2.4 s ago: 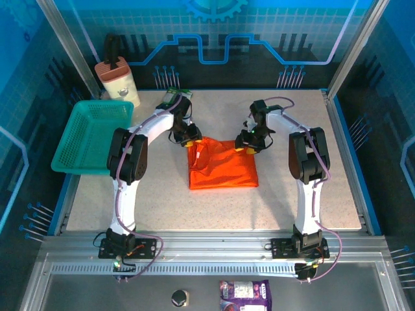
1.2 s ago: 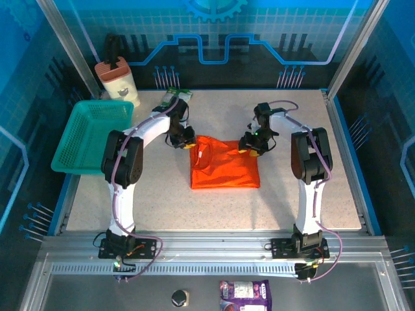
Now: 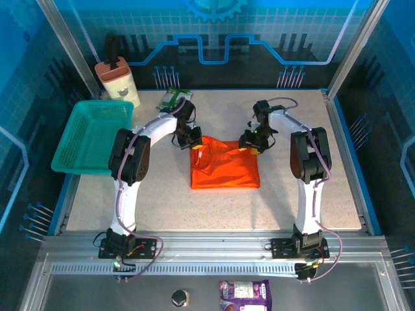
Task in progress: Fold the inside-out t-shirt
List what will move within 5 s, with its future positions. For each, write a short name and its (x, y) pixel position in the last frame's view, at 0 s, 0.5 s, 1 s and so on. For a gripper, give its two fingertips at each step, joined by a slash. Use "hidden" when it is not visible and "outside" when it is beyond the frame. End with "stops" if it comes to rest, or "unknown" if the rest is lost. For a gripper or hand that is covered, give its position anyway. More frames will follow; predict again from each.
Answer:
robot's left gripper: (200, 147)/(200, 147) (193, 152)/(193, 152) (193, 142)/(198, 140) (210, 181)/(214, 180) (198, 174)/(201, 173) (201, 148)/(205, 146) (195, 142)/(203, 140) (193, 142)/(201, 141) (196, 145)/(204, 146) (201, 146)/(203, 147) (203, 146)/(203, 146)
robot's right gripper: (241, 150)/(250, 153) (242, 152)/(252, 155) (237, 140)/(246, 142) (232, 143)/(241, 146) (246, 161)/(256, 163) (233, 188)/(243, 191) (241, 156)/(250, 159) (242, 157)/(251, 161) (242, 159)/(251, 162) (243, 158)/(252, 161) (246, 153)/(255, 156)

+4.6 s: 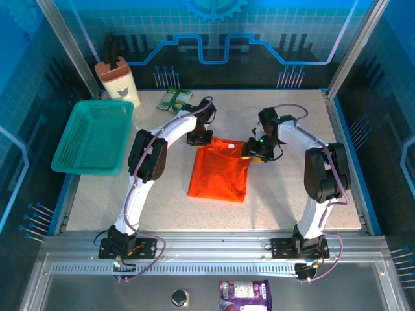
orange t-shirt: (220, 170) (220, 170) (220, 170) (220, 170) (221, 170) (221, 170) (221, 170) (221, 170) (222, 168) (225, 156) (223, 127)
robot's left gripper: (202, 146)/(202, 146) (203, 146)/(203, 146) (203, 146)/(203, 146) (203, 146)/(203, 146) (203, 146)/(203, 146) (203, 146)/(203, 146) (203, 147)/(203, 147) (203, 147)/(203, 147) (202, 146)/(202, 146) (201, 134)/(201, 134) (202, 101)/(202, 101)
robot's right gripper: (244, 158)/(253, 161) (246, 154)/(255, 157) (245, 151)/(245, 151) (238, 146)/(238, 147) (243, 148)/(247, 150) (246, 150)/(253, 152) (241, 152)/(250, 152) (242, 152)/(247, 152) (243, 151)/(244, 151) (245, 134)/(246, 134) (247, 105)/(248, 105)

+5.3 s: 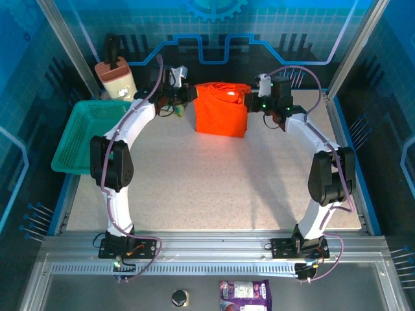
orange t-shirt: (222, 109) (219, 128) (216, 134) (217, 123) (217, 134) (211, 161) (209, 161) (215, 147) (210, 155) (208, 159) (213, 152)
robot's left gripper: (197, 94)/(197, 94) (194, 117)/(194, 117) (190, 115)/(190, 115) (200, 93)/(200, 93) (196, 133)/(196, 133) (190, 151)/(190, 151) (189, 149)/(189, 149) (198, 130)/(198, 130) (200, 129)/(200, 129) (190, 141)/(190, 141) (202, 135)/(202, 135)
robot's right gripper: (244, 99)/(245, 99) (242, 120)/(242, 119) (236, 131)/(237, 131) (242, 102)/(242, 102) (231, 140)/(231, 140) (227, 173)/(227, 173) (225, 171)/(226, 170) (234, 155)/(234, 155) (228, 159)/(228, 159) (220, 169)/(220, 169) (236, 165)/(237, 165)

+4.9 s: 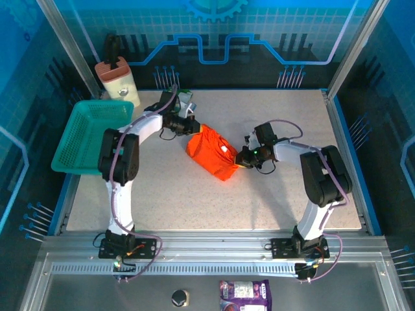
robot's left gripper: (201, 131)/(201, 131) (204, 136)/(204, 136) (202, 139)/(203, 139) (193, 138)/(198, 137) (199, 133)/(203, 132) (198, 161)/(198, 161) (200, 146)/(200, 146) (208, 135)/(208, 135) (206, 134)/(206, 134) (205, 121)/(209, 119) (198, 144)/(201, 142)
robot's right gripper: (235, 164)/(236, 164) (236, 164)/(237, 164) (240, 150)/(241, 150) (241, 152)/(246, 155) (245, 144)/(252, 146) (228, 162)/(233, 164) (234, 145)/(240, 149) (232, 139)/(237, 143) (238, 134)/(245, 139) (244, 150)/(252, 155) (239, 155)/(246, 159)

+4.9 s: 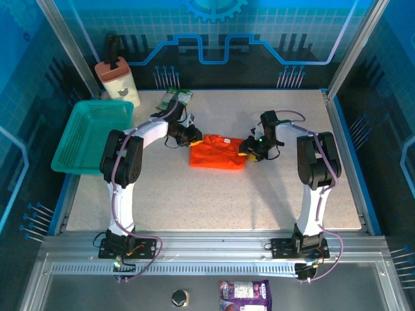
orange t-shirt: (218, 152) (219, 151) (244, 143) (287, 124) (299, 117) stops
robot's left gripper: (199, 142)/(202, 140) (197, 141)/(200, 140) (183, 147)/(186, 145) (176, 148)/(179, 146) (170, 147)/(173, 145) (164, 144)/(168, 142) (149, 143)/(164, 136) (133, 150)/(154, 144) (136, 142)/(157, 141) (137, 145)/(158, 145) (137, 145)/(158, 145)
robot's right gripper: (239, 155)/(246, 159) (240, 153)/(243, 155) (266, 140)/(267, 140) (309, 123)/(309, 123) (322, 117)/(322, 117) (318, 118)/(327, 119) (296, 114)/(319, 116) (267, 138)/(288, 135) (268, 138)/(291, 135) (271, 148)/(293, 146) (268, 147)/(290, 144)

